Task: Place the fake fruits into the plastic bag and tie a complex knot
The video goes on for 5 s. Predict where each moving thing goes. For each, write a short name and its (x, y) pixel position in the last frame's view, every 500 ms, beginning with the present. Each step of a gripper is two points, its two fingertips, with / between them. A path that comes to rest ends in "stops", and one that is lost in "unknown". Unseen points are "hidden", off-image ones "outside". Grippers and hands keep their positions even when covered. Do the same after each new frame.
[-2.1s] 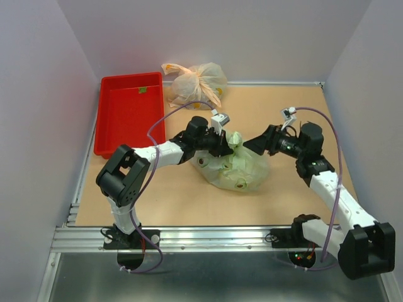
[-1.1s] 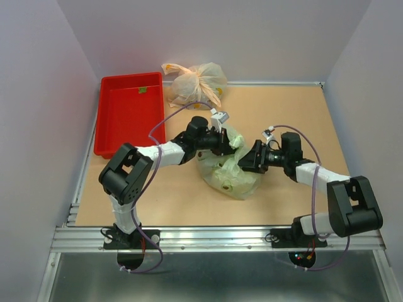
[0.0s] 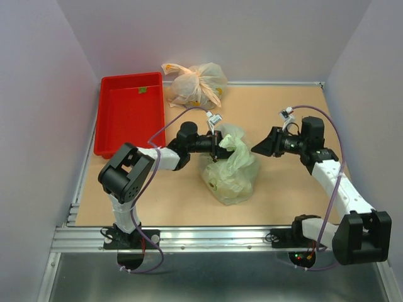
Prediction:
robot's left gripper: (238, 155)/(238, 155) (239, 155)/(239, 155) (244, 156)/(244, 156) (244, 155)/(244, 155) (244, 156)/(244, 156) (247, 165)/(247, 165) (249, 163)/(249, 163) stops
robot's right gripper: (251, 148)/(255, 148) (241, 156)/(242, 156) (232, 165)/(232, 165) (241, 155)/(248, 151) (240, 153)/(248, 152) (231, 154)/(237, 154) (239, 156)/(246, 156) (253, 158)/(255, 160) (252, 159)/(254, 161) (249, 160)/(251, 162) (248, 159)/(248, 159)

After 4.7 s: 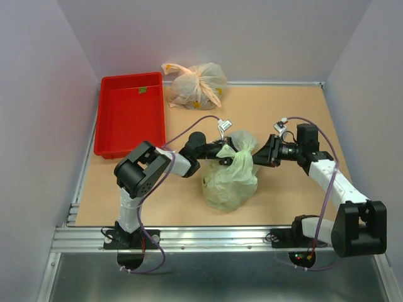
robot's left gripper: (251, 162)/(251, 162) (249, 161)/(249, 161) (217, 146)/(222, 152) (225, 137)/(228, 157) (230, 149)/(232, 165) (222, 159)/(222, 159) (206, 157)/(206, 157) (205, 152)/(205, 152) (210, 152)/(210, 152) stops
robot's right gripper: (248, 159)/(250, 161) (249, 158)/(249, 158) (253, 155)/(253, 155) (253, 157)/(253, 157) (253, 155)/(253, 155) (257, 156)/(257, 156) (266, 156)/(266, 156) (260, 148)/(271, 142) (255, 151)/(260, 147) (249, 168)/(255, 164) (249, 165)/(249, 165)

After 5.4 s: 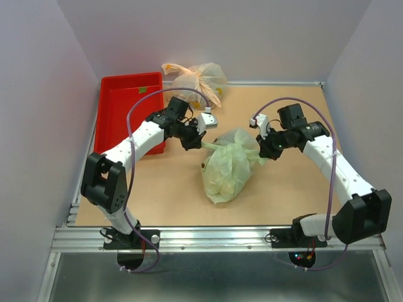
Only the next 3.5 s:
light green plastic bag of fake fruits: (229, 164) (231, 163) (233, 156) (231, 143) (224, 145) (210, 145) stops
robot's left gripper: (200, 147)/(200, 147) (191, 157)/(191, 157) (192, 139)/(192, 139) (189, 137)/(189, 137) (183, 128)/(183, 128) (158, 128)/(163, 133) (148, 93)/(165, 105) (143, 133)/(162, 139)
robot's right gripper: (263, 155)/(263, 155) (277, 169)/(277, 169) (280, 149)/(280, 149) (278, 150)/(278, 150) (275, 139)/(275, 139) (276, 153)/(281, 149) (269, 124)/(284, 118) (264, 146)/(279, 146)

